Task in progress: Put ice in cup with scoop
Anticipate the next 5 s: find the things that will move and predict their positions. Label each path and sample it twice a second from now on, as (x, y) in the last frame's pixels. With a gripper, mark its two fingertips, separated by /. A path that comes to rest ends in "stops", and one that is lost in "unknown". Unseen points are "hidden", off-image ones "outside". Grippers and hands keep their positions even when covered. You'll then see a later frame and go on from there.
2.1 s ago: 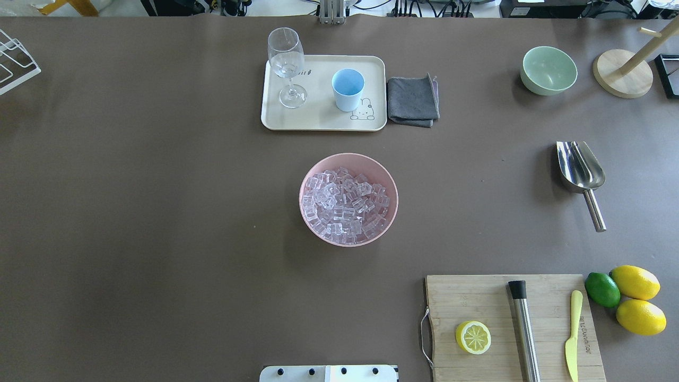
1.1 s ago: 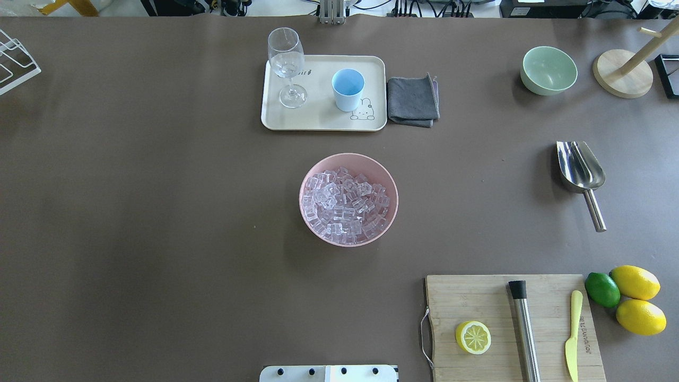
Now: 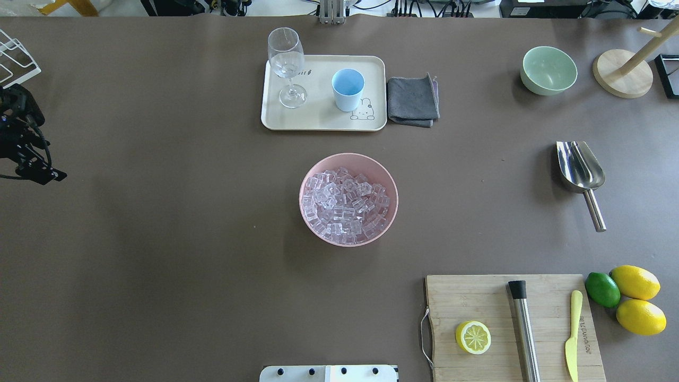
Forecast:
robot's left gripper: (52, 147)/(66, 176) (100, 158)/(108, 190) (163, 173)/(165, 207) (207, 190)/(206, 227) (240, 195)/(239, 234) (266, 196)/(265, 235) (282, 202)/(281, 241) (290, 191)/(290, 229) (284, 183)/(285, 221) (285, 188)/(287, 225) (292, 187)/(294, 224)
robot's right gripper: outside (671, 143)/outside (646, 168)/outside (618, 185)/(659, 188) (595, 198)/(637, 200) (579, 204)/(618, 207) (575, 208)/(613, 212) (579, 219)/(612, 222) (581, 222)/(600, 224) (584, 223)/(593, 224) (587, 228)/(596, 229)

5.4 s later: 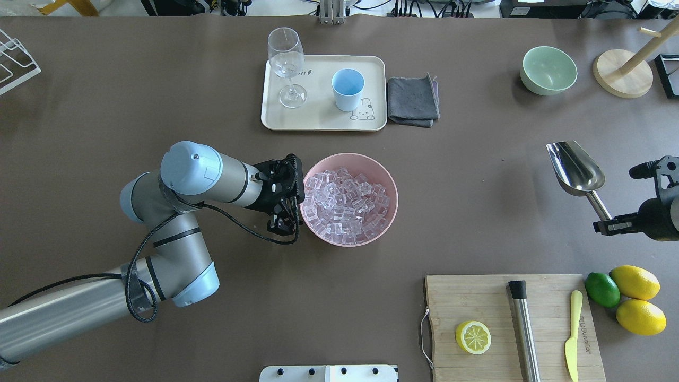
metal ice scoop: (580, 177) (574, 156) (568, 135) (537, 138) (488, 151) (479, 162) (447, 168) (416, 174) (401, 182) (388, 190) (380, 195)
robot's right gripper: (595, 227)/(604, 226) (607, 201)/(615, 196) (615, 176)/(622, 169) (602, 175)/(608, 166) (552, 176)/(556, 166) (548, 184)/(552, 173) (513, 184)/(516, 172) (470, 182)/(473, 171) (459, 189)/(461, 178) (451, 201)/(453, 189) (446, 205)/(447, 193)

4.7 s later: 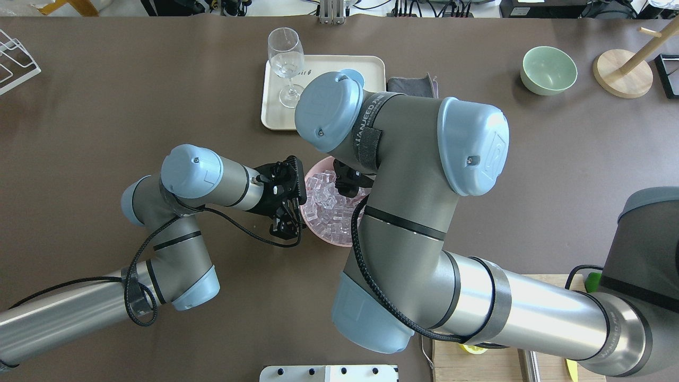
metal ice scoop: (383, 193) (378, 197) (374, 200) (371, 203) (369, 205) (366, 205) (365, 203) (363, 198) (365, 192) (363, 194) (368, 188)
cluster of clear ice cubes: (347, 205) (345, 205) (344, 205) (342, 205) (339, 205) (335, 205) (334, 203) (333, 198) (331, 192) (329, 194) (334, 186)
robot's right gripper: (447, 204)/(448, 192) (446, 203)/(447, 192) (432, 200)/(432, 189) (425, 201)/(425, 190) (424, 203)/(424, 192) (421, 207)/(421, 197) (418, 212)/(418, 202) (422, 205)/(422, 194) (422, 200)/(422, 190) (419, 208)/(419, 198) (423, 208)/(424, 198)

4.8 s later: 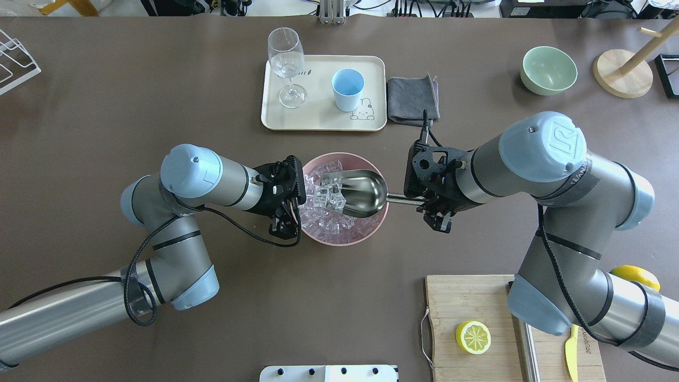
metal ice scoop: (363, 194) (379, 175) (396, 143) (414, 108) (415, 89) (408, 81) (401, 79) (402, 85) (401, 80) (397, 78) (392, 77)
cluster of clear ice cubes: (329, 192) (344, 172) (361, 136) (381, 100) (386, 80) (380, 73) (373, 71) (372, 80) (371, 78) (358, 81) (347, 87)
robot's left gripper: (296, 190)/(300, 226) (296, 190)/(300, 226) (296, 189)/(299, 226) (272, 190)/(275, 227) (265, 188)/(267, 225) (230, 169)/(232, 208) (167, 143)/(170, 182) (42, 96)/(59, 132) outside outside outside
robot's right gripper: (419, 210)/(420, 200) (431, 198)/(433, 188) (446, 174)/(449, 165) (456, 143)/(462, 136) (450, 126)/(457, 120) (441, 118)/(448, 112) (433, 113)/(440, 107) (439, 114)/(445, 108) (438, 108)/(445, 101) (439, 103)/(446, 96) (432, 99)/(439, 92)

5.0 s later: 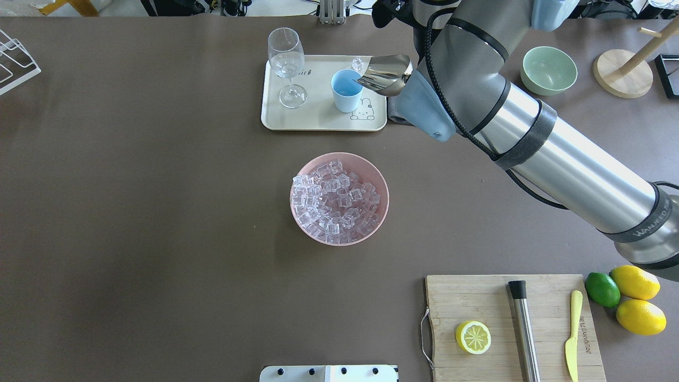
metal ice scoop: (392, 76) (421, 82) (506, 75) (583, 90) (645, 114) (652, 133) (635, 152) (629, 163) (626, 167) stops
robot's right gripper: (432, 99)/(438, 91) (464, 107)/(470, 99) (534, 107)/(543, 103) (604, 130)/(615, 128) (665, 157)/(676, 158) (665, 171)/(675, 172) (651, 187)/(660, 187) (644, 196)/(653, 197) (637, 197)/(665, 199) (636, 189)/(677, 191) outside

